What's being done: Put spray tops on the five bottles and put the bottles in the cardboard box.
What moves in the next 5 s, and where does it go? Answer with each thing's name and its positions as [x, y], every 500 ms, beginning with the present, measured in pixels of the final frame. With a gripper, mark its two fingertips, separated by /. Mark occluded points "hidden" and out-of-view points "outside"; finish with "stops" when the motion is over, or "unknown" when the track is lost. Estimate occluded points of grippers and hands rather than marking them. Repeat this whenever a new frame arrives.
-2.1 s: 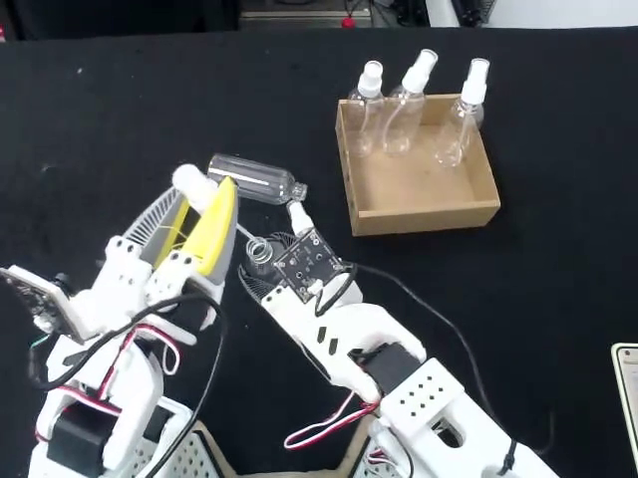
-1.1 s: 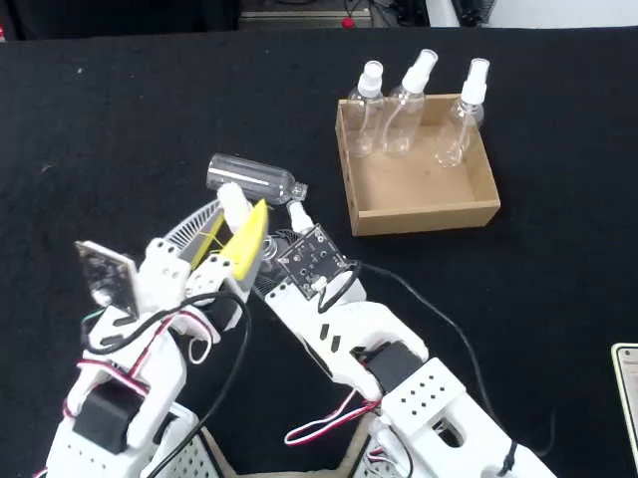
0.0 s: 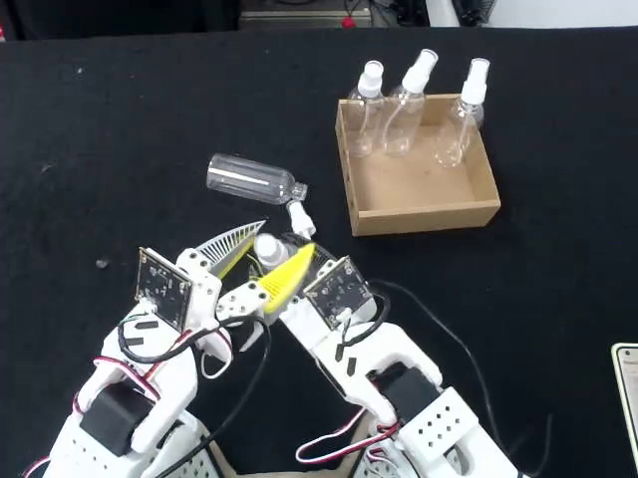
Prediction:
clear plastic bottle: [288, 269] [301, 258] [313, 248] [353, 207] [391, 161] [394, 152] [388, 157] [385, 155] [386, 154] [386, 157] [383, 162]
white spray top with tube: [279, 259] [292, 247] [305, 235] [351, 188] [395, 138] [397, 128] [391, 134] [389, 132] [390, 132] [390, 136] [386, 141]
left gripper: [266, 221]/[314, 243] [235, 209]/[285, 225] [205, 198]/[255, 206] [196, 191]/[246, 197] stops
right gripper: [254, 262]/[286, 232] [267, 252]/[303, 223] [281, 241]/[320, 215] [321, 192]/[369, 176] [362, 137]/[414, 134] [368, 127]/[415, 128] [363, 134]/[409, 135] [361, 133]/[407, 134] [362, 130]/[408, 131] [362, 131]/[408, 133] [359, 136]/[404, 138]

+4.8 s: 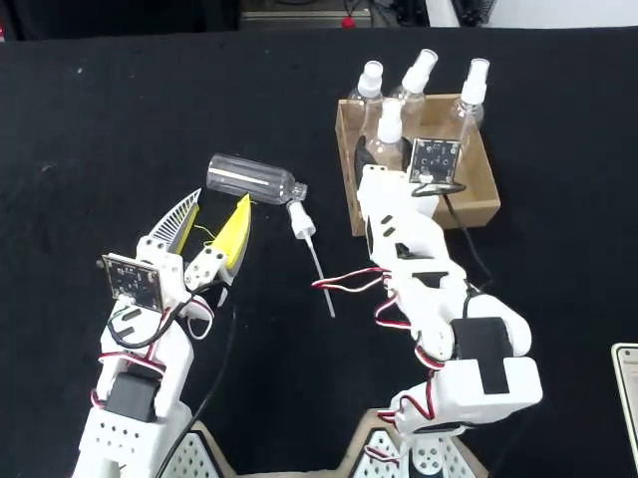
left gripper: [200, 189]/[248, 194] [200, 189]/[248, 194] [200, 189]/[248, 194] [200, 189]/[248, 194] [200, 189]/[248, 194] [200, 189]/[248, 194] [200, 189]/[248, 194] [200, 189]/[248, 194] [200, 189]/[248, 194] [175, 185]/[222, 185] [138, 180]/[182, 171]
right gripper: [361, 135]/[406, 137] [356, 137]/[401, 138] [356, 136]/[402, 138] [356, 136]/[403, 138] [355, 137]/[402, 139] [353, 138]/[402, 140] [355, 140]/[410, 142] [360, 150]/[416, 151] [367, 162]/[422, 163] [321, 186]/[364, 177] [261, 203]/[289, 177]

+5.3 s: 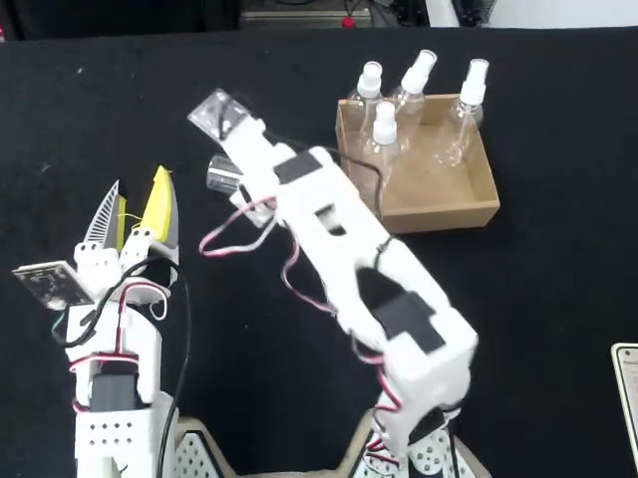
clear plastic bottle: [255, 179] [256, 181] [256, 192] [265, 179] [401, 221] [452, 324] [475, 342] hidden hidden [492, 342] [492, 337]
left gripper: [119, 180]/[161, 165] [125, 180]/[166, 167] [125, 180]/[166, 167] [125, 180]/[166, 167] [126, 180]/[167, 167] [126, 180]/[167, 167] [126, 180]/[167, 167] [126, 180]/[167, 167] [126, 180]/[167, 167] [130, 180]/[172, 168] [146, 178]/[191, 171]
right gripper: [245, 197]/[265, 161] [249, 204]/[267, 167] [250, 208]/[269, 176] [256, 196]/[276, 164] [390, 236]/[409, 202] [451, 339]/[465, 306] [477, 355]/[503, 319] [503, 314]/[540, 265] [498, 339]/[519, 298] [493, 358]/[502, 323] [490, 354]/[503, 320]

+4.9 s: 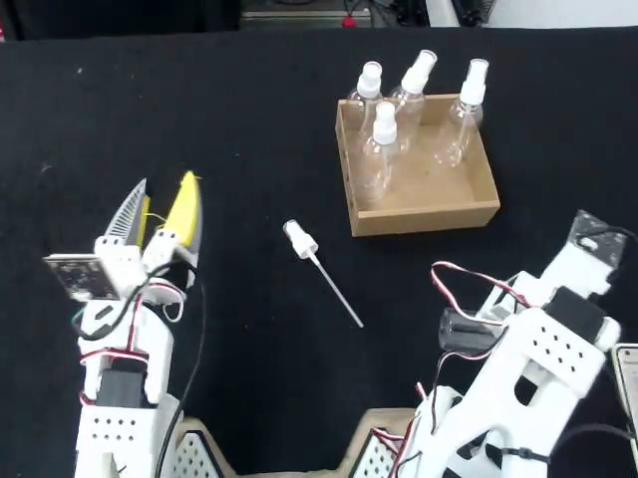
clear plastic bottle: [492, 338] [489, 337] [486, 336] [483, 335] [483, 334] hidden hidden hidden hidden hidden [527, 318]
left gripper: [146, 178]/[190, 171] [149, 178]/[195, 172] [153, 178]/[200, 173] stops
right gripper: [490, 355]/[503, 321] [488, 354]/[502, 317] [485, 354]/[501, 314] [482, 349]/[503, 311] [478, 326]/[514, 311] [486, 313]/[527, 306] [502, 306]/[541, 297] [517, 300]/[555, 289] [515, 302]/[554, 289] [509, 306]/[548, 291] [508, 310]/[548, 294]

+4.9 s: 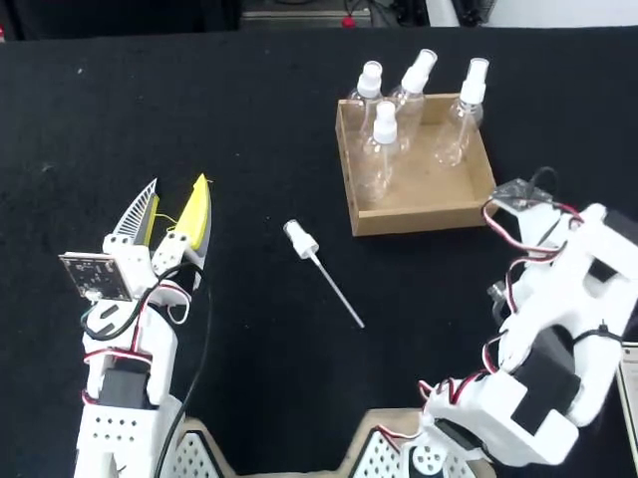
clear plastic bottle: [523, 317] [541, 324] [560, 332] [564, 338] [571, 327] [573, 322] [573, 321] [588, 314] [591, 309] [588, 304] [595, 299]
right gripper: [503, 309]/[543, 293] [527, 313]/[566, 299] [550, 318]/[589, 305] [553, 317]/[597, 308] [552, 306]/[597, 306] [550, 302]/[595, 306] [548, 301]/[594, 307] [566, 297]/[608, 303] [568, 294]/[610, 301] [564, 293]/[605, 301] [576, 284]/[616, 291]

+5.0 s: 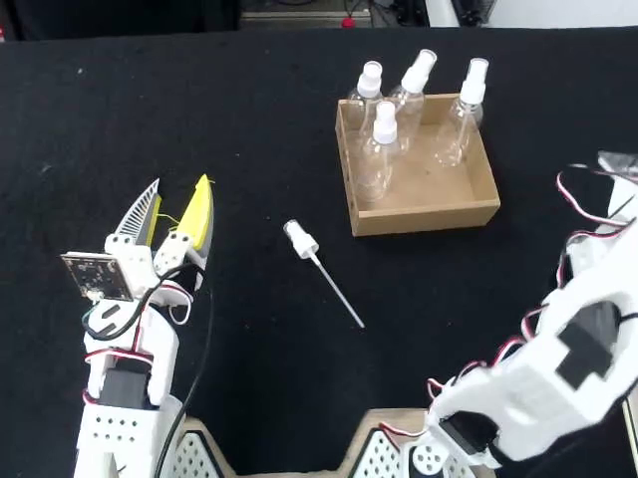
clear plastic bottle: [595, 299] [584, 304] [573, 310] [570, 314] [566, 318] [565, 319] [563, 318] [502, 300] [403, 271] [363, 263] [363, 268]
white spray top with tube: [317, 263] [317, 263] [317, 263] [317, 263] [317, 263] [302, 266] [254, 270] [216, 276] [191, 283] [181, 286] [182, 279]
left gripper: [159, 178]/[205, 174] [198, 197]/[242, 196] [236, 215]/[279, 217] [276, 237]/[321, 237] [287, 241]/[334, 234] [281, 244]/[315, 235] [256, 239]/[284, 236] [224, 244]/[253, 247] [190, 256]/[222, 263] [183, 261]/[215, 270] [187, 261]/[214, 269]
right gripper: [576, 284]/[616, 291] [564, 294]/[605, 299] [553, 305]/[593, 307] [550, 309]/[590, 311] [546, 313]/[587, 314] [545, 314]/[586, 315] [543, 313]/[584, 314] [483, 297]/[523, 292] [384, 271]/[422, 257] [344, 265]/[382, 248] [343, 270]/[382, 253]

